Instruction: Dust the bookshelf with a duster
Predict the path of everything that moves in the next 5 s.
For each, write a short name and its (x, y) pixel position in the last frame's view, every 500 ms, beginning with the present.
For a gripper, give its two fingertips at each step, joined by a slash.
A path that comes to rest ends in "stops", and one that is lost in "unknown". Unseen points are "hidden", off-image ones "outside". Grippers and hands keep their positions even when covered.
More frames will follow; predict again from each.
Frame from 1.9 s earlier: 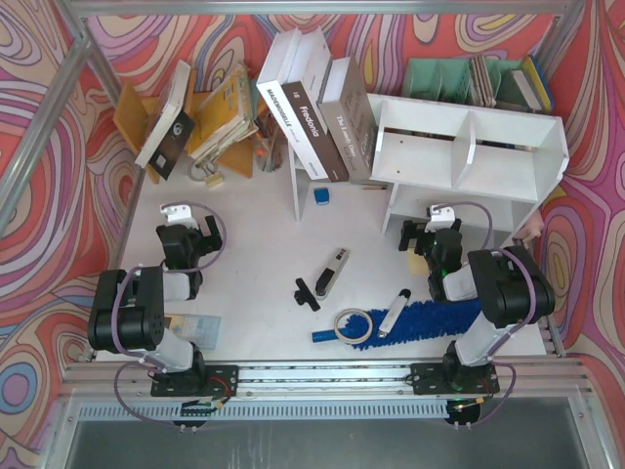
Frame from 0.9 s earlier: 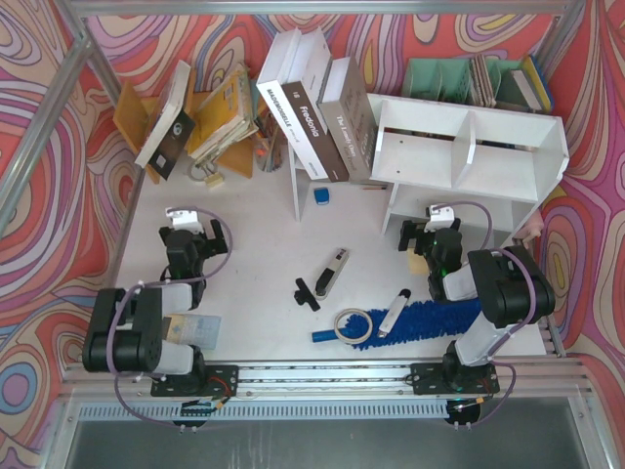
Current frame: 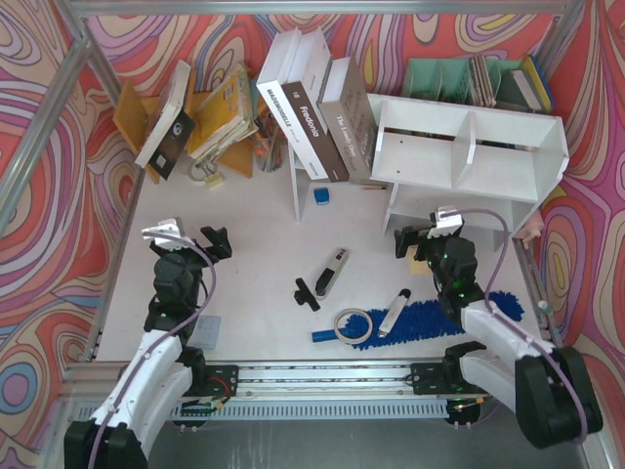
robot's left gripper: (192, 236)/(223, 228) (187, 253)/(213, 235) (187, 262)/(212, 241) (186, 268)/(217, 252) (184, 272)/(216, 256) stops
robot's right gripper: (397, 229)/(429, 223) (402, 235)/(430, 239) (372, 262)/(399, 263) (329, 320)/(352, 308) (331, 331)/(345, 323) (331, 333)/(341, 327) (331, 332)/(340, 328) (334, 333)/(340, 330) (333, 332)/(337, 329) (334, 328)/(338, 326) (330, 314)/(335, 312)

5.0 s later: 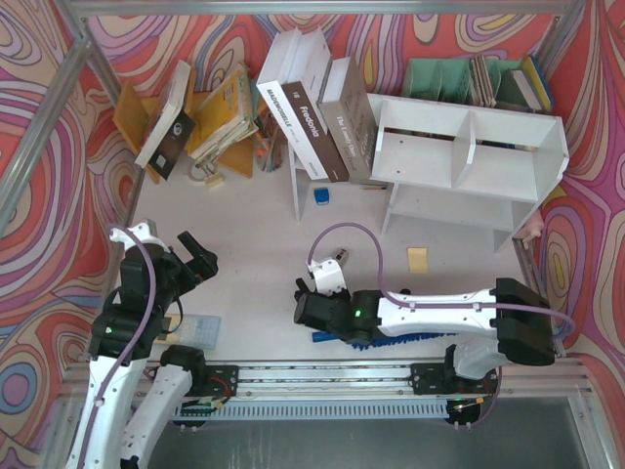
white utility knife with black end: (394, 313) (394, 313) (394, 313) (394, 313) (394, 313) (394, 313) (394, 313) (396, 314) (396, 314) (396, 311) (391, 300)
robot's right gripper: (330, 314)/(335, 312) (336, 295)/(339, 294) (336, 290)/(342, 289) (367, 300)/(376, 300) (389, 306)/(402, 309) (388, 305)/(401, 308) (389, 308)/(402, 311) (390, 310)/(401, 313) (391, 310)/(400, 312) (391, 307)/(401, 310) (386, 297)/(395, 300)

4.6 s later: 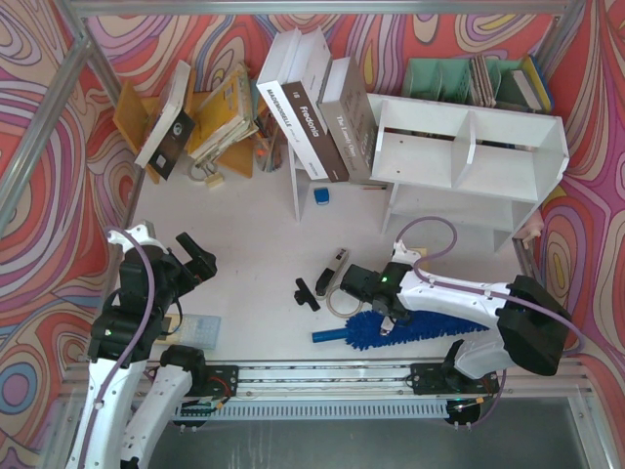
white utility knife with black end: (395, 311) (390, 296) (384, 282) stops
robot's left gripper: (180, 274)/(212, 257) (180, 274)/(212, 257) (181, 274)/(212, 257) (181, 274)/(213, 257) (182, 274)/(214, 257) (182, 274)/(214, 257) (184, 274)/(215, 257) (184, 274)/(216, 257) (187, 274)/(218, 258) (191, 274)/(222, 258) (194, 273)/(226, 258)
robot's right gripper: (391, 306)/(400, 308) (382, 292)/(392, 295) (378, 277)/(386, 280) (377, 271)/(385, 274) (375, 270)/(389, 274) (380, 264)/(397, 272) (392, 279)/(411, 289) (402, 293)/(431, 314) (409, 303)/(435, 327) (409, 305)/(433, 330) (415, 311)/(430, 329)

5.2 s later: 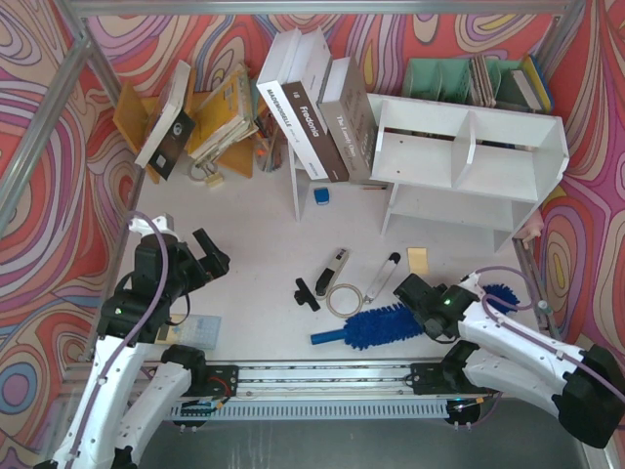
blue fluffy duster: (418, 318) (418, 315) (420, 312) (422, 306) (423, 297) (426, 288) (429, 280) (431, 277) (431, 276) (429, 273) (425, 276)
robot's left gripper: (195, 273)/(226, 258) (203, 274)/(237, 264) (242, 266)/(280, 271) (295, 273)/(329, 290) (319, 280)/(349, 304) (328, 290)/(354, 318) (332, 297)/(354, 325) (336, 304)/(349, 319) (337, 311)/(347, 323) (342, 322)/(348, 330) (341, 322)/(347, 331)
robot's right gripper: (418, 311)/(427, 323) (424, 312)/(426, 315) (427, 311)/(429, 314) (429, 304)/(431, 307) (430, 296)/(432, 299) (433, 289)/(434, 292) (437, 277)/(438, 281) (438, 277)/(439, 280) (437, 277)/(438, 280) stops

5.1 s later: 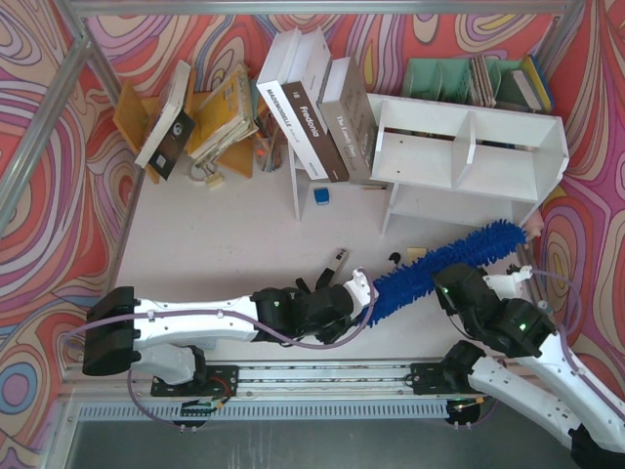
blue fluffy duster: (424, 277) (420, 259) (420, 258) (416, 245) (400, 195) (394, 168) (396, 170) (425, 197) (443, 209) (451, 223) (451, 228)
robot's left gripper: (341, 323)/(347, 331) (336, 315)/(342, 323) (334, 320)/(341, 329) (327, 315)/(333, 324) (309, 286)/(317, 294) (317, 261)/(327, 268) (320, 258)/(330, 264) (336, 280)/(345, 288) (350, 286)/(358, 295) (343, 281)/(362, 305) (348, 284)/(364, 304)
robot's right gripper: (433, 275)/(434, 277) (437, 255)/(447, 273) (445, 233)/(464, 248) (444, 219)/(469, 229) (466, 221)/(491, 234) (450, 227)/(477, 240) (416, 224)/(444, 228) (393, 212)/(417, 220) (414, 215)/(416, 218) (427, 228)/(427, 229) (425, 229)/(425, 230)

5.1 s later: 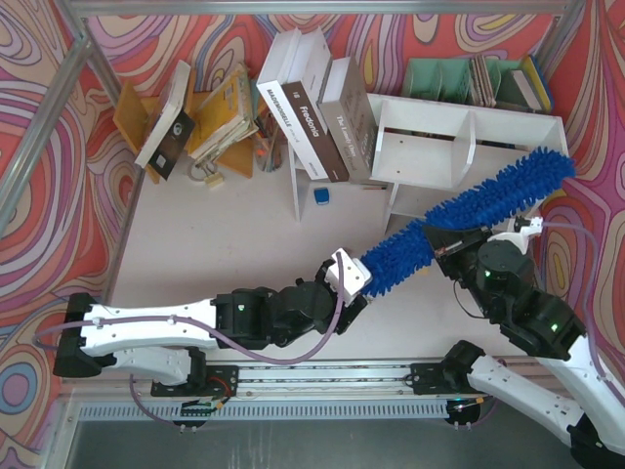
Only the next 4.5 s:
blue fluffy duster: (451, 229) (447, 229) (422, 212) (389, 180) (371, 142) (363, 122) (366, 133) (368, 144) (366, 142) (365, 138)
robot's left gripper: (349, 286)/(364, 303) (354, 292)/(361, 302) (341, 286)/(349, 295) (319, 273)/(328, 282) (302, 241)/(314, 246) (336, 231)/(349, 234) (342, 244)/(354, 244) (353, 255)/(365, 256) (340, 236)/(352, 237) (345, 242)/(357, 243)
robot's right gripper: (424, 230)/(424, 231) (422, 233)/(422, 233) (424, 220)/(436, 239) (445, 215)/(462, 232) (445, 221)/(465, 239) (446, 226)/(466, 243) (451, 232)/(471, 249) (450, 235)/(472, 252) (431, 247)/(463, 258) (430, 249)/(463, 259)

